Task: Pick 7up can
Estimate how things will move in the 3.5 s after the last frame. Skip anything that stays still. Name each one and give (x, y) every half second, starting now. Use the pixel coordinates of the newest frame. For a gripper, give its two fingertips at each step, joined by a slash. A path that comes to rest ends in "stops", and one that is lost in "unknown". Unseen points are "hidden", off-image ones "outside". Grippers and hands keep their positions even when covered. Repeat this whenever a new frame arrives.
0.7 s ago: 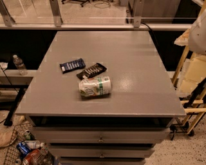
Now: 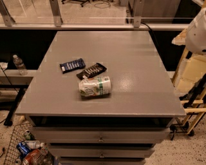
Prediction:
robot gripper: (178, 94)/(173, 42) (144, 93)/(137, 48) (126, 93)/(120, 51) (116, 95)/(113, 55) (109, 100)/(107, 61) (106, 102)/(103, 66) (104, 99)/(102, 74) (103, 96)/(101, 79)

